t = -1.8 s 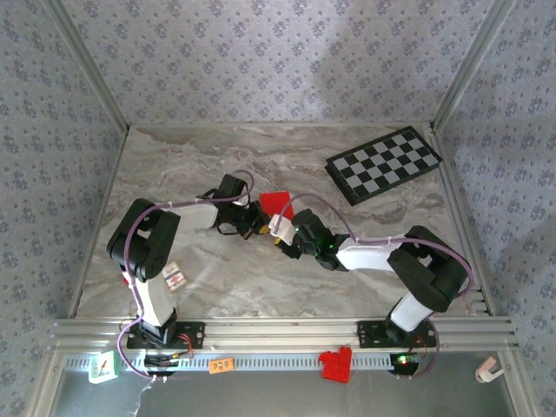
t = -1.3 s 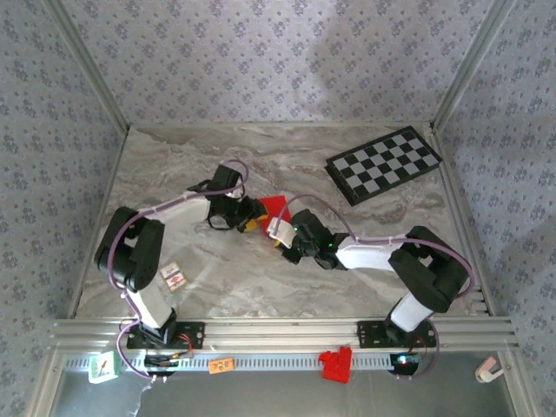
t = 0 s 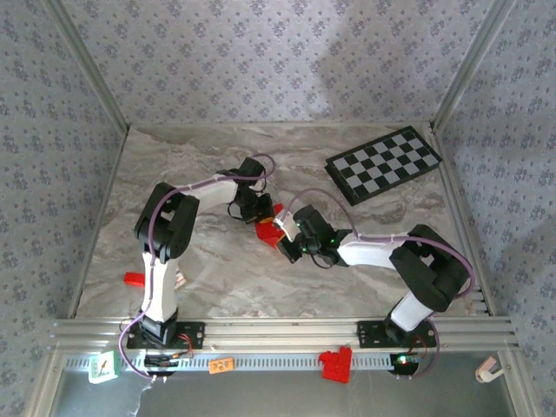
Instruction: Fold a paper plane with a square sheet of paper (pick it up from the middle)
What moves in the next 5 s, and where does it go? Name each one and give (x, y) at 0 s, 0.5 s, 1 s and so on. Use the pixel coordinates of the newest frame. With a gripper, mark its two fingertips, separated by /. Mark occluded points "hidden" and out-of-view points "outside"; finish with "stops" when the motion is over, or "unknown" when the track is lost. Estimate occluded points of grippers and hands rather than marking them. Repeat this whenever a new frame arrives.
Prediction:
robot's left gripper: (270, 220)/(272, 220) (270, 220)/(272, 220) (270, 221)/(272, 220) (271, 221)/(273, 220) (271, 221)/(273, 220) (268, 216)/(273, 214) (263, 223)/(267, 220) (273, 229)/(274, 227) (272, 234)/(273, 233) (271, 236)/(272, 235) (270, 239)/(271, 238)

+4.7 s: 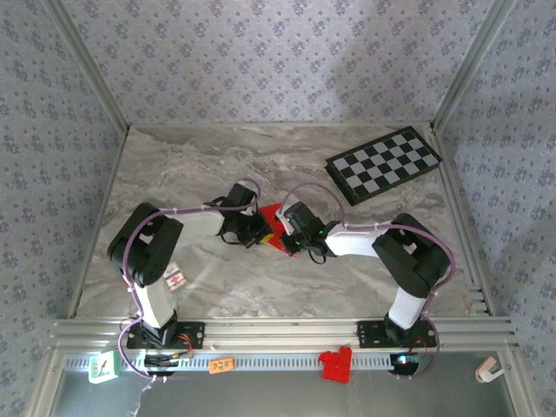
robot's right gripper: (285, 238)/(287, 237) (284, 238)/(286, 236) (282, 224)/(292, 220) (279, 241)/(284, 241) (279, 248)/(283, 247) (281, 250)/(285, 249) (276, 243)/(280, 242) (279, 248)/(282, 248) (284, 252)/(287, 252) (289, 257)/(293, 257) (283, 243)/(287, 243)

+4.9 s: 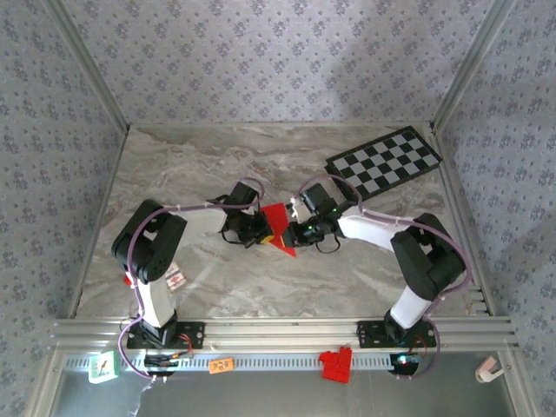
robot's left gripper: (271, 238)/(271, 238) (272, 237)/(273, 236) (277, 236)/(279, 236) (275, 239)/(276, 238) (249, 228)/(250, 227) (270, 230)/(271, 229) (268, 234)/(269, 234) (268, 234)/(268, 233) (268, 234)/(268, 234) (267, 231)/(270, 229) (253, 230)/(260, 224)
robot's right gripper: (284, 243)/(287, 242) (285, 248)/(288, 248) (286, 248)/(288, 248) (287, 248)/(289, 248) (287, 248)/(289, 248) (283, 245)/(286, 246) (281, 241)/(284, 241) (276, 242)/(279, 242) (285, 250)/(288, 250) (290, 244)/(295, 244) (279, 228)/(284, 228)

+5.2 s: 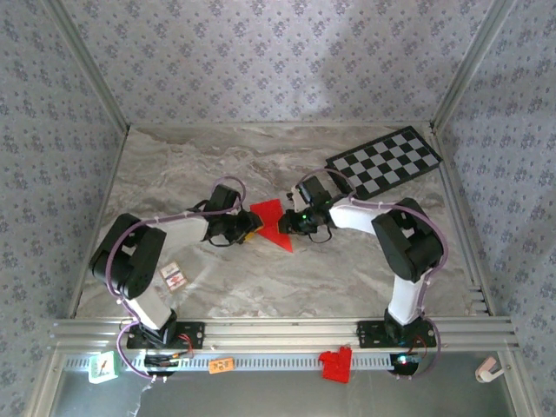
robot's left gripper: (254, 234)/(261, 227) (259, 232)/(264, 226) (263, 227)/(266, 222) (263, 226)/(265, 222) (264, 224)/(264, 223) (261, 229)/(261, 228) stops
robot's right gripper: (280, 230)/(285, 230) (282, 231)/(286, 232) (282, 232)/(286, 232) (282, 232)/(286, 232) (282, 231)/(288, 231) (286, 218)/(297, 217) (280, 233)/(292, 228) (274, 240)/(283, 234) (273, 241)/(282, 235) (274, 237)/(283, 231) (274, 243)/(284, 236)

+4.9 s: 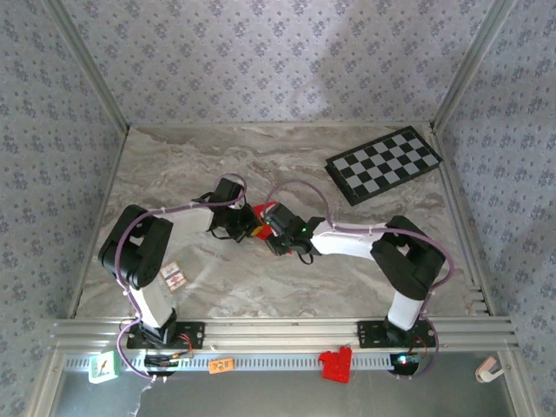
robot's left gripper: (260, 229)/(261, 229) (260, 227)/(261, 226) (260, 227)/(261, 226) (260, 227)/(261, 225) (244, 220)/(249, 213) (253, 232)/(255, 229) (260, 229)/(263, 225) (260, 232)/(264, 226) (259, 233)/(265, 226) (259, 233)/(264, 226) (263, 228)/(271, 220)

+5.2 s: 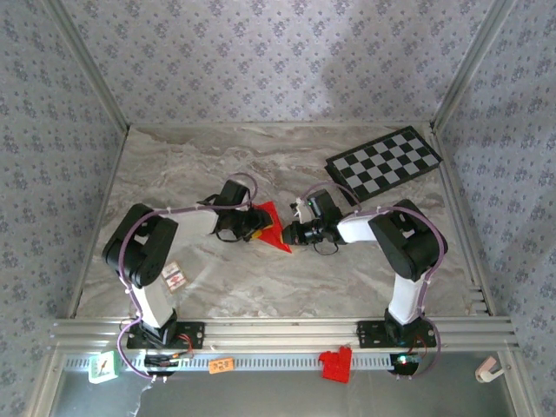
robot's left gripper: (262, 233)/(271, 225) (261, 233)/(272, 225) (261, 234)/(272, 226) (259, 232)/(273, 223) (265, 222)/(271, 216) (275, 223)/(278, 220) (276, 223)/(279, 220) (272, 216)/(275, 213) (274, 218)/(276, 215) stops

